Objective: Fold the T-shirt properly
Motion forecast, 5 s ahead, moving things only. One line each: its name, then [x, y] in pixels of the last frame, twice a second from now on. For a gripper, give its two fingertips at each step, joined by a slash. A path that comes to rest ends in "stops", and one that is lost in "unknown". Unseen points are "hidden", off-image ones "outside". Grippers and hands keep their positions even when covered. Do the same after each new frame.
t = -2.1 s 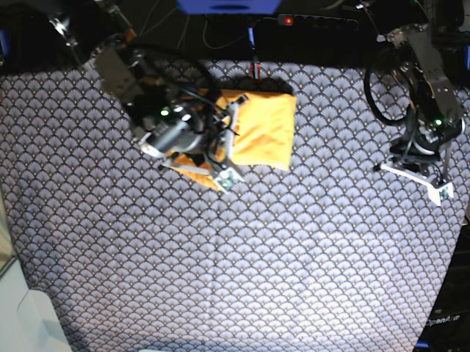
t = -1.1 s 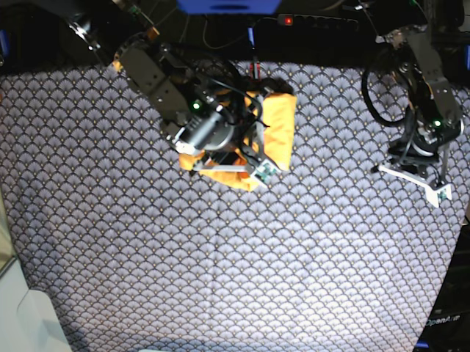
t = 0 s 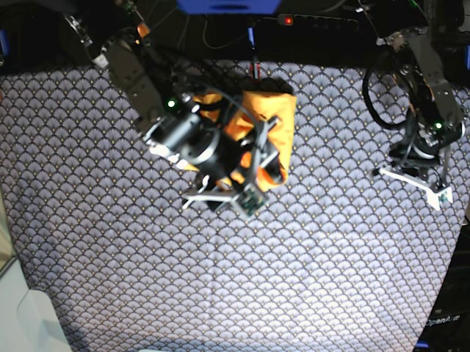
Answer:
robot's left gripper: [399, 175]/[399, 175] [405, 175]/[405, 176] [421, 177]/[421, 177] [426, 170]/[426, 170] [426, 174]/[426, 174] [427, 180]/[427, 180] [401, 189]/[401, 189] [389, 186]/[389, 186] [382, 176]/[382, 176] [353, 159]/[353, 159] [349, 196]/[334, 205]
robot's right gripper: [280, 176]/[256, 197] [211, 208]/[199, 214] [229, 160]/[228, 161] [268, 143]/[267, 144] [248, 133]/[247, 134] [259, 108]/[258, 109] [237, 110]/[236, 111] [236, 111]/[235, 112] [155, 166]/[153, 166] [126, 171]/[125, 172] [126, 171]/[125, 172]

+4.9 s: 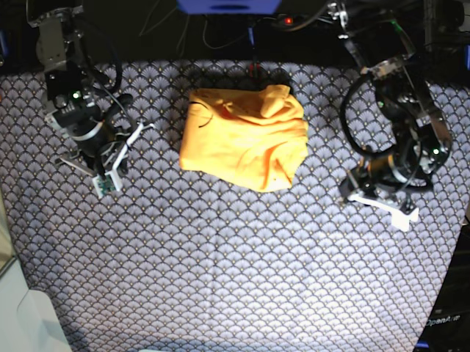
orange T-shirt: [245, 136] [245, 136] [245, 136] [245, 136] [243, 136] [242, 133] [240, 130] [242, 122] [242, 120] stops
robot's left gripper: [348, 192]/[344, 194] [334, 173]/[315, 183] [319, 161]/[300, 168] [308, 151]/[288, 155] [297, 150]/[276, 152] [287, 140]/[285, 140] [274, 128]/[273, 128] [289, 111]/[287, 111] [285, 103]/[283, 103] [289, 103]/[287, 103] [290, 102]/[289, 103]
robot's right gripper: [126, 171]/[125, 172] [127, 167]/[126, 168] [128, 167]/[126, 167] [127, 167]/[126, 167] [127, 167]/[126, 167] [127, 167]/[126, 167] [128, 167]/[126, 168] [128, 168]/[127, 168] [157, 150]/[156, 150] [205, 151]/[204, 152] [248, 113]/[247, 114]

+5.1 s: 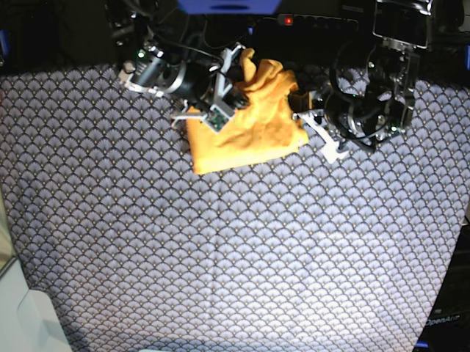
robot's left gripper: [291, 103]/[290, 103] [295, 103]/[294, 103] [296, 103]/[295, 103] [296, 103]/[295, 103] [296, 103]/[295, 104] [300, 103]/[299, 103] [301, 108]/[300, 108] [301, 108]/[300, 108] [297, 116]/[296, 116] [293, 113]/[290, 114] [296, 124]/[273, 128]
robot's right gripper: [247, 104]/[246, 105] [237, 97]/[236, 98] [232, 107]/[231, 108] [221, 154]/[220, 155] [217, 144]/[216, 145] [197, 168]/[196, 169] [205, 129]/[204, 130] [196, 133]/[195, 134] [177, 139]/[176, 140] stops

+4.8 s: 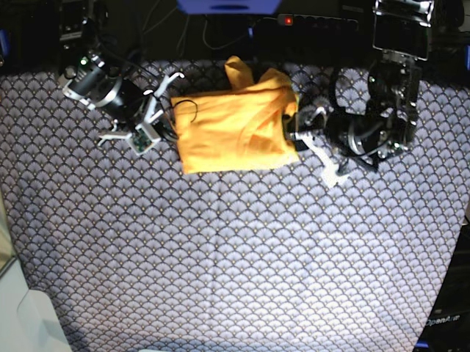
orange T-shirt: [236, 125] [240, 125] [240, 125] [234, 134] [233, 138] [232, 138] [229, 132] [230, 147] stops
robot's left gripper: [298, 124]/[277, 126] [302, 134]/[283, 140] [318, 125]/[318, 125] [280, 124]/[280, 124] [285, 187]/[285, 187] [290, 130]/[290, 130] [273, 117]/[273, 117] [257, 190]/[257, 190] [307, 192]/[307, 193] [291, 154]/[291, 154] [271, 167]/[271, 167]
robot's right gripper: [177, 137]/[176, 138] [177, 140]/[176, 141] [177, 144]/[175, 145] [177, 145]/[176, 145] [179, 144]/[177, 145] [158, 183]/[157, 184] [167, 175]/[166, 176] [182, 116]/[181, 117] [167, 134]/[166, 135] [166, 155]/[165, 155] [187, 120]/[186, 120]

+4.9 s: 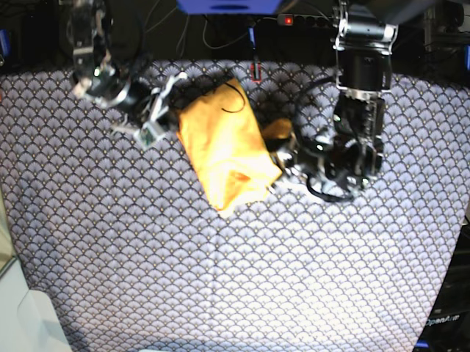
robot's left gripper: [262, 153]/[261, 153] [281, 199]/[281, 199] [313, 170]/[313, 170] [310, 149]/[310, 149] [298, 140]/[298, 140] [277, 141]/[277, 141] [272, 139]/[272, 139] [299, 150]/[299, 151] [292, 143]/[292, 143] [289, 139]/[289, 139] [283, 142]/[283, 142]
robot's right gripper: [184, 127]/[183, 128] [180, 119]/[179, 120] [181, 143]/[180, 144] [199, 136]/[198, 136] [231, 116]/[230, 117] [242, 110]/[241, 111] [241, 110]/[240, 111] [241, 115]/[240, 116] stops

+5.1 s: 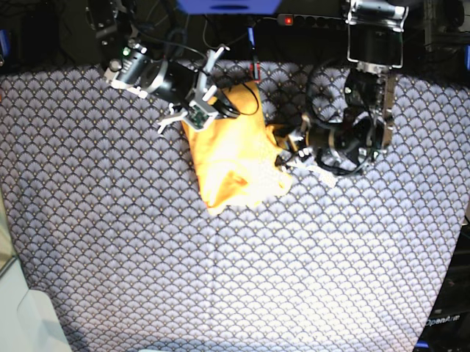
orange T-shirt: [233, 147] [231, 147] [222, 144] stops
robot's left gripper: [276, 140]/[276, 140] [267, 135]/[267, 135] [254, 129]/[254, 129] [255, 128]/[255, 128] [255, 128]/[255, 128] [250, 139]/[250, 139] [256, 141]/[256, 142] [333, 147]/[333, 147] [381, 133]/[381, 133] [384, 96]/[384, 96] [357, 50]/[357, 50]
robot's right gripper: [238, 112]/[237, 113] [238, 112]/[237, 113] [238, 112]/[237, 113] [184, 141]/[183, 142] [173, 141]/[173, 142] [197, 122]/[196, 123] [196, 122]/[195, 123] [188, 125]/[187, 126] [141, 133]/[140, 134] [79, 91]/[78, 92] [77, 41]/[76, 41]

